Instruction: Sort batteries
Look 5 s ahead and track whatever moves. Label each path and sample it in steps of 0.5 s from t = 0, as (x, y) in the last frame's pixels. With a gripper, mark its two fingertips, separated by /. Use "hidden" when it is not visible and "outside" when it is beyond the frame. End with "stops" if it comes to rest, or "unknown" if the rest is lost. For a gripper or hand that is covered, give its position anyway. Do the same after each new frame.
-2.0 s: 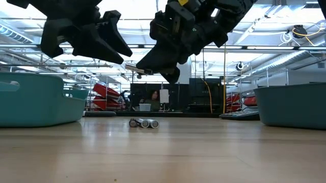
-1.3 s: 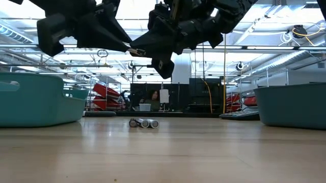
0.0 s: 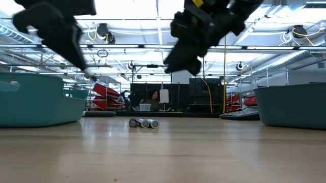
dark-ended battery: (133, 123) (133, 123) (133, 123) (133, 123) (133, 123) (133, 123) (133, 123) (133, 123) (119, 106) (92, 85) (57, 74)
robot's left gripper: (88, 69)/(87, 70) (38, 79)/(35, 80) (64, 70)/(63, 68) (109, 85)/(107, 85) (131, 99)/(127, 100) (133, 112)/(132, 116) (136, 116)/(136, 119) (133, 127)/(131, 132) (130, 126)/(130, 129) (98, 85)/(95, 85) (60, 74)/(54, 77)
robot's right gripper: (162, 62)/(163, 71) (185, 94)/(186, 101) (188, 84)/(189, 87) (194, 72)/(196, 74) (196, 76)/(199, 77) (199, 76)/(200, 77) (199, 76)/(201, 77) (199, 77)/(201, 78) (200, 78)/(202, 79) (202, 81)/(204, 82) (204, 79)/(205, 80)

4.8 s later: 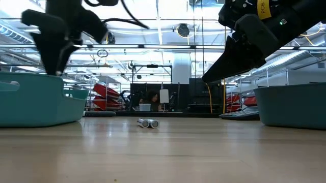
silver battery: (143, 123) (143, 123) (143, 123) (143, 123) (143, 123) (143, 123) (143, 123) (143, 123) (144, 123) (133, 119) (108, 98)
silver battery: (152, 124) (152, 124) (152, 124) (152, 124) (152, 124) (152, 124) (153, 124) (158, 124) (169, 123) (181, 123) (192, 123)
robot's left gripper: (60, 76)/(53, 78) (59, 71)/(48, 77) (63, 72)/(54, 78) (103, 77)/(100, 79) (131, 104)/(132, 104) (134, 122)/(136, 127) (139, 124)/(146, 129) (143, 124)/(150, 128) (146, 125)/(151, 127) (136, 123)/(139, 126) (117, 102)/(116, 103)

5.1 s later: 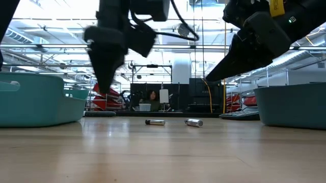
silver battery: (194, 123) (204, 123) (210, 123) (217, 122) (224, 122) (228, 122) (226, 122) (186, 102) (169, 86) (160, 71) (151, 56)
robot's left gripper: (108, 94)/(105, 95) (72, 74)/(62, 77) (74, 61)/(61, 67) (91, 43)/(86, 41) (117, 60)/(115, 61) (131, 73)/(130, 72) (134, 72)/(137, 71) (136, 69)/(135, 68) (143, 62)/(141, 60) (147, 55)/(144, 52) (148, 52)/(147, 49)
robot's right gripper: (206, 80)/(207, 80) (203, 87)/(205, 87) (204, 88)/(205, 88) (200, 81)/(201, 82) (225, 98)/(226, 99) (230, 122)/(231, 122) (229, 130)/(229, 129) (180, 105)/(181, 105) (155, 64)/(155, 66) (152, 59)/(152, 60) (150, 55)/(150, 57)

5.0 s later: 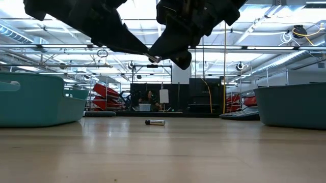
silver battery: (151, 56) (120, 62) (88, 68) (63, 73) hidden hidden hidden hidden hidden hidden hidden
silver and black battery: (155, 123) (155, 123) (155, 123) (155, 123) (155, 123) (155, 123) (154, 113) (150, 90) (147, 68) (152, 84) (164, 123)
robot's left gripper: (148, 52)/(147, 49) (149, 47)/(148, 46) (129, 69)/(127, 68) (54, 66)/(51, 66) (35, 75)/(27, 76) (49, 72)/(43, 75) (79, 65)/(75, 65) (115, 51)/(108, 52) (141, 59)/(138, 63) (145, 56)/(144, 57) (138, 67)/(138, 67)
robot's right gripper: (150, 55)/(150, 57) (150, 52)/(150, 55) (157, 56)/(158, 67) (170, 64)/(171, 69) (172, 68)/(172, 72) (158, 108)/(161, 107) (160, 135)/(161, 135) (152, 76)/(153, 76) (144, 57)/(144, 57) (143, 56)/(143, 56) (157, 71)/(157, 72)

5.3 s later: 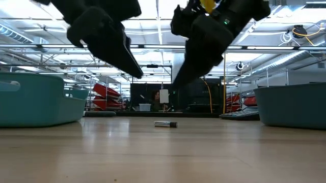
robot's left gripper: (142, 75)/(141, 76) (162, 107)/(161, 110) (164, 132)/(164, 133) (139, 90)/(138, 90) (58, 72)/(58, 72) (47, 75)/(38, 77) (79, 8)/outside (90, 4)/outside (96, 12)/(96, 12) (97, 26)/(97, 26) (95, 29)/(95, 29)
robot's right gripper: (172, 86)/(172, 88) (184, 84)/(184, 85) (204, 87)/(204, 85) (214, 83)/(213, 81) (215, 80)/(214, 78) (223, 60)/(222, 60) (245, 3)/(244, 9) (253, 10)/(253, 10) (254, 12)/(254, 12) (257, 15)/(257, 15) (254, 22)/(254, 22)

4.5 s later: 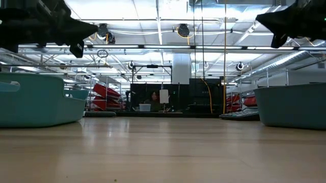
robot's left gripper: (97, 26)/(97, 26) (95, 29)/(95, 29) (99, 36)/(99, 35) stops
robot's right gripper: (257, 15)/(257, 15) (254, 22)/(254, 22) (249, 39)/(249, 39) (248, 52)/(248, 52) stops

